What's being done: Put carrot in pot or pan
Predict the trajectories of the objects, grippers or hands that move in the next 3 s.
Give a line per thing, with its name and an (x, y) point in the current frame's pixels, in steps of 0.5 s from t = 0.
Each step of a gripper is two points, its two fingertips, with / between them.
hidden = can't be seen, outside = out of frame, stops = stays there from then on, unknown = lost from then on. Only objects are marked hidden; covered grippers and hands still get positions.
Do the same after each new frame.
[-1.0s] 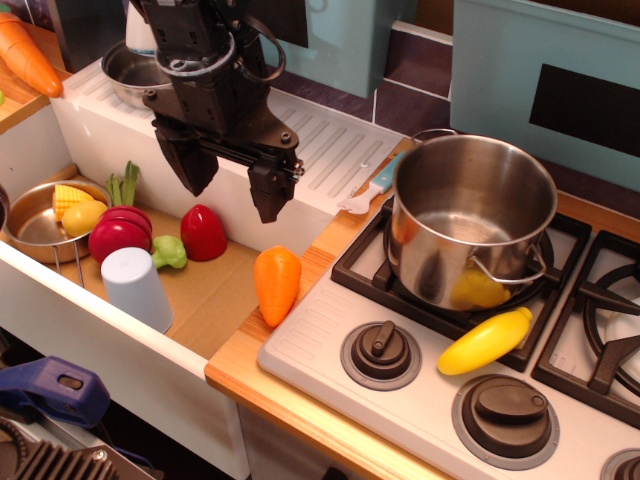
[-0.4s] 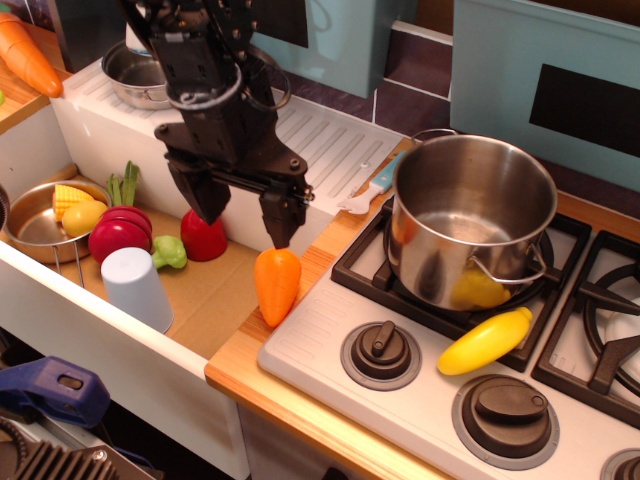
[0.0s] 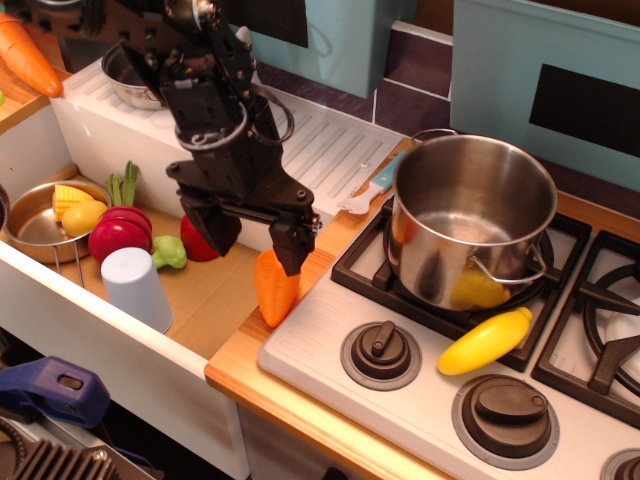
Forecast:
orange toy carrot: (277, 284) (275, 284) (266, 282) (272, 245) (282, 181) (419, 117) (474, 105)
black robot gripper: (223, 254)/(292, 274) (236, 275)/(300, 287) (245, 293)/(297, 299) (247, 254)/(303, 264) (250, 187)/(314, 204) (380, 121)/(450, 139) (429, 109)/(501, 126)

